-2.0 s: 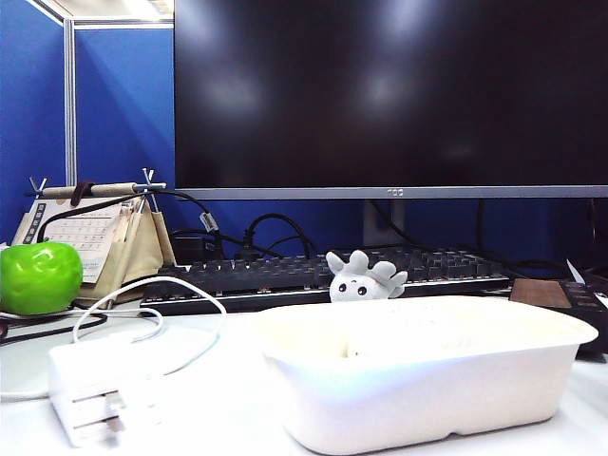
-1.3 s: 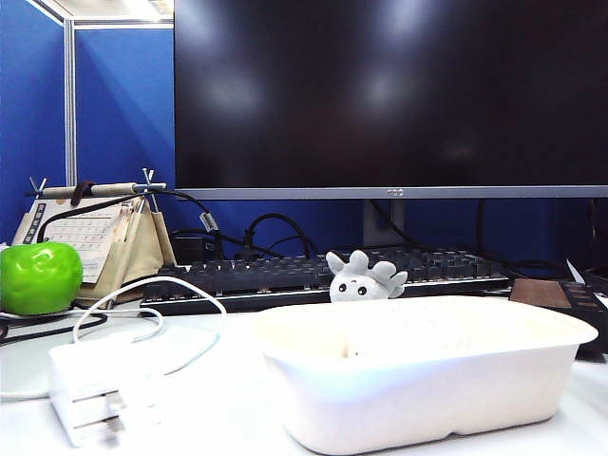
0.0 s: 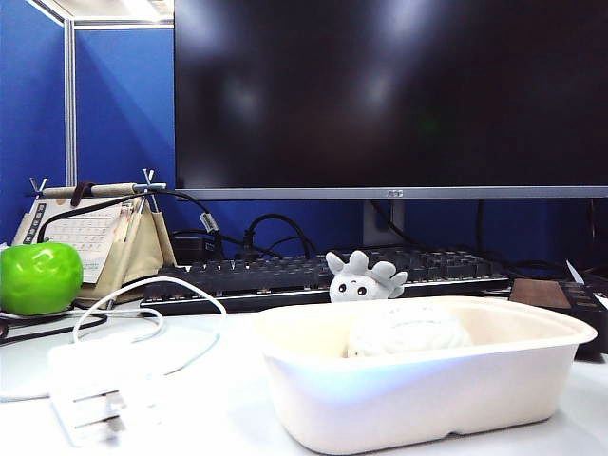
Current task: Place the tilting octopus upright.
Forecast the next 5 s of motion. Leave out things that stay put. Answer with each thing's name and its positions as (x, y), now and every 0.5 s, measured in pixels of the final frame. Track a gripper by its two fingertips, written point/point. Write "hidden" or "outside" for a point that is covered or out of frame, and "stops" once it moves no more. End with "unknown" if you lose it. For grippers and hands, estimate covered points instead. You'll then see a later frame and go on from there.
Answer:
robot's left gripper: outside outside outside outside (212, 24)/(212, 24) (256, 106)/(256, 106) (267, 181)/(276, 174) (278, 183)/(295, 170) (303, 186)/(320, 173) (306, 207)/(321, 196) (307, 206)/(321, 198)
robot's right gripper: outside outside outside outside (451, 96)/(454, 99) (394, 173)/(423, 200) (387, 207)/(424, 235) (376, 223)/(411, 249) (373, 247)/(408, 270) (372, 245)/(407, 270) (363, 230)/(397, 267)

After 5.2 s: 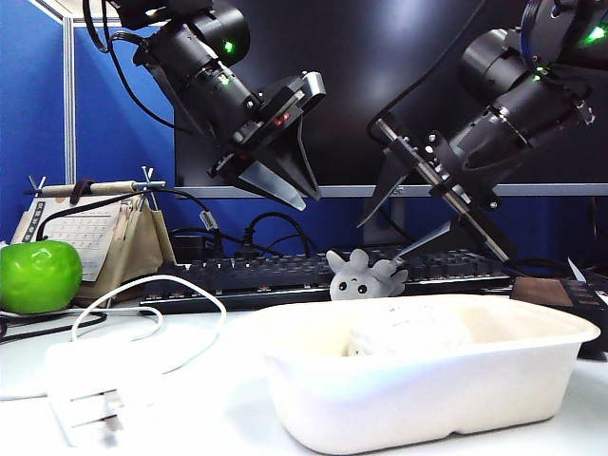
robot's right gripper: (359, 229)/(392, 267) (362, 232)/(396, 270) (366, 232)/(396, 270) (379, 251)/(405, 287) (375, 248)/(396, 285) (372, 253)/(391, 290) (373, 256)/(392, 293) (371, 277)/(388, 309) (371, 280)/(382, 301) (375, 288)/(377, 292) (372, 279)/(375, 283)

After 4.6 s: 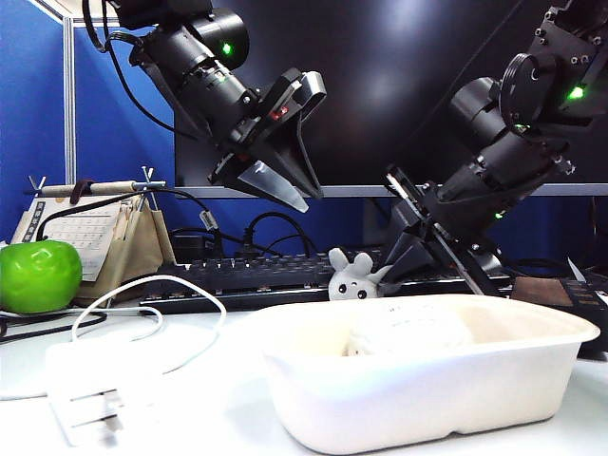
grey plush octopus: (360, 281) (359, 280) (361, 270) (366, 264) (381, 255) (412, 194) (449, 190) (510, 202) (566, 233) (529, 243) (481, 262)
robot's left gripper: (310, 208)/(323, 197) (308, 210)/(322, 198) (308, 211)/(322, 199) (306, 213)/(320, 201) (302, 191)/(316, 178) (295, 119)/(308, 103) (312, 53)/(323, 26) (316, 42)/(325, 11) (318, 39)/(326, 8) stops
robot's right gripper: (375, 287)/(377, 291) (373, 279)/(375, 282) (376, 272)/(379, 276) (379, 248)/(382, 251) (395, 248)/(399, 250) (426, 181)/(430, 182) (463, 179)/(467, 178) (527, 160)/(529, 156) (551, 217)/(551, 213) (526, 226)/(526, 222) (455, 245)/(455, 241)

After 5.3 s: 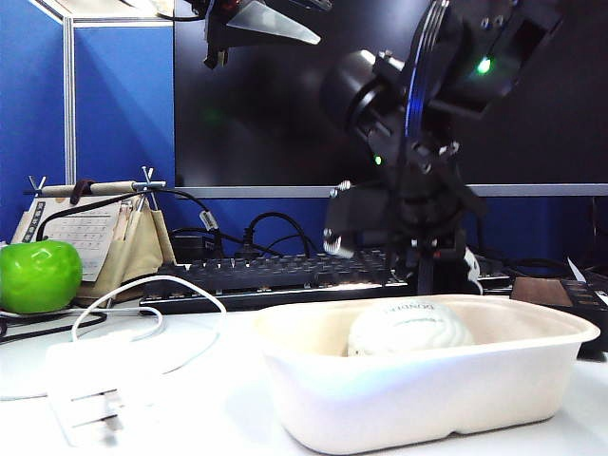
grey plush octopus: (449, 276) (446, 280) (443, 280) (420, 278) (406, 282) (407, 287) stops
robot's left gripper: (319, 37)/(328, 7) (319, 37)/(328, 7) (319, 37)/(328, 7) (319, 38)/(328, 7) (319, 38)/(328, 7) (317, 38)/(326, 6) outside outside stops
robot's right gripper: (442, 261)/(442, 256) (437, 269)/(437, 265) (433, 277)/(434, 260) (397, 286)/(400, 269) (357, 286)/(361, 268) (324, 244)/(331, 227) (378, 221)/(384, 205) (395, 134)/(404, 120) (437, 11)/(453, 1) outside outside

